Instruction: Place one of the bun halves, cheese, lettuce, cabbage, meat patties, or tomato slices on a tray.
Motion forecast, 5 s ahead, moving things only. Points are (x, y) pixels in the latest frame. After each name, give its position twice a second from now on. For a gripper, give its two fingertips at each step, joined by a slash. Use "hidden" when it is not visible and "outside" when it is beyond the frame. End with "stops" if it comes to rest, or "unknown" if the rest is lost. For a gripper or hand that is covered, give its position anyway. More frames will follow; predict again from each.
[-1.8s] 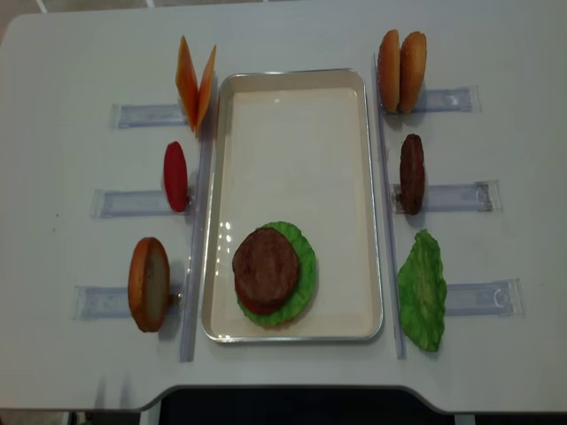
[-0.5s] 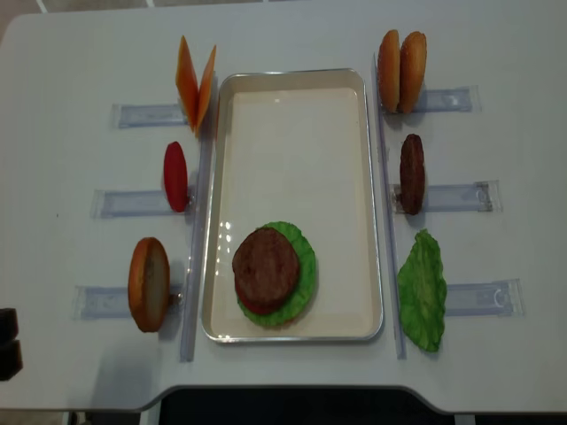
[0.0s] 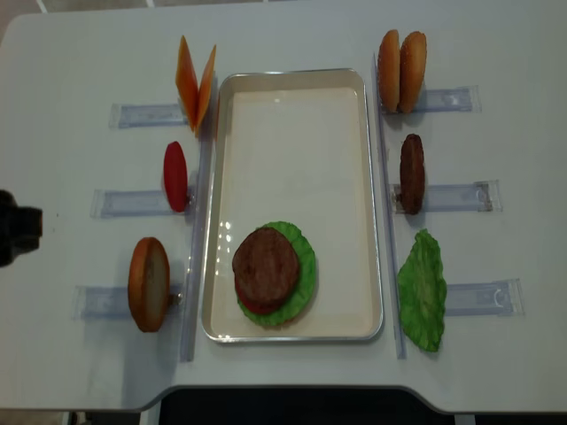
black robot gripper: outside outside (43, 101)/(68, 97) (73, 67)/(96, 64) (111, 54)/(132, 50) (146, 47)/(166, 42) (184, 43)/(204, 38) (200, 52)/(220, 47) (196, 71)/(218, 67) (193, 77)/(224, 74) (197, 79)/(228, 77)

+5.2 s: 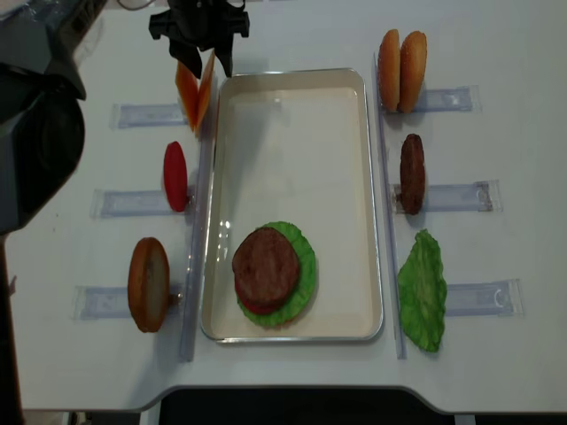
orange cheese slice: (206, 90) (206, 90) (206, 90) (206, 90) (206, 90) (206, 90) (206, 91) (207, 91) (209, 90) (225, 81) (256, 56)
black robot gripper: (199, 78)/(230, 77) (202, 81)/(230, 80) (203, 82)/(229, 82) (204, 82)/(229, 82) (205, 82)/(227, 82) (205, 82)/(225, 82) (209, 82)/(222, 82) (214, 81)/(220, 81) (216, 78)/(222, 78) (227, 65)/(233, 64) (249, 36)/(255, 34)

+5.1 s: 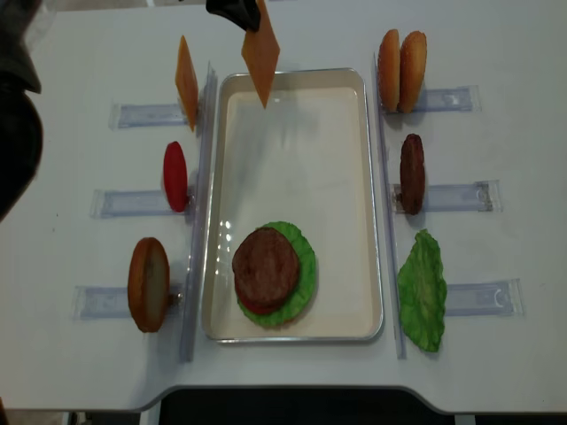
orange cheese slice: (260, 51) (288, 96) (304, 173) (301, 204) (294, 243) (284, 253) (268, 251) (260, 251) (259, 255) (263, 258) (267, 261)
black robot gripper: (253, 31)/(259, 28) (279, 74)/(284, 69) (291, 151)/(296, 144) (286, 186)/(289, 181) (279, 227)/(281, 223) (271, 237)/(273, 233) (255, 236)/(257, 232) (248, 235)/(250, 232) (248, 239)/(250, 236) (252, 242)/(254, 239) (256, 245)/(258, 241)

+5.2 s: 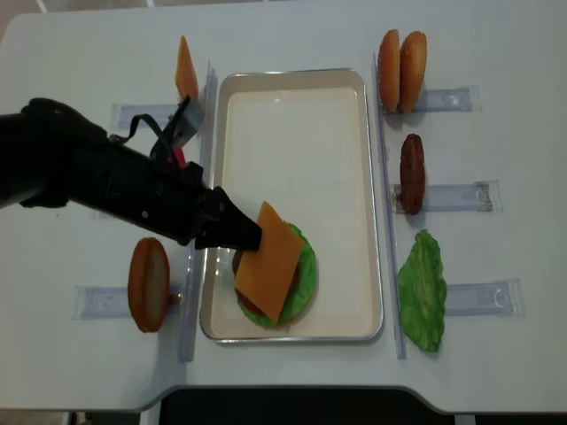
orange cheese slice: (269, 263) (265, 267) (260, 270) (255, 272) (251, 272) (248, 267) stops
black robot gripper: (258, 246)/(260, 243) (253, 251)/(254, 248) (247, 253)/(248, 249) (241, 254)/(243, 251) (236, 255)/(238, 252) (234, 249)/(236, 247) (234, 247)/(235, 246) (233, 246)/(235, 244) (234, 245)/(234, 244) (241, 242)/(229, 247) (242, 232)/(225, 240)

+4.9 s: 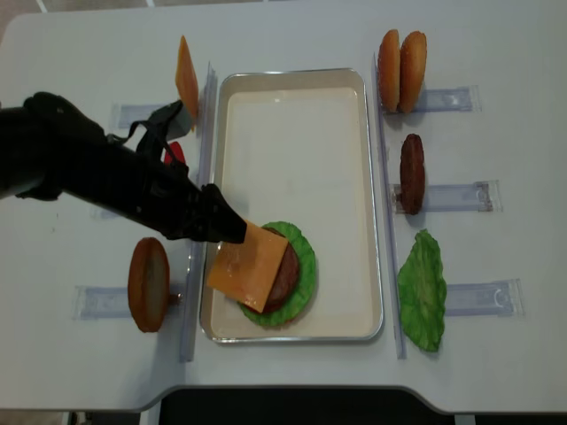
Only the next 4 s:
black robot gripper: (245, 236)/(228, 244) (230, 209)/(214, 216) (215, 181)/(200, 188) (164, 169)/(143, 173) (92, 181)/(56, 180) (56, 190)/(9, 189) outside outside outside

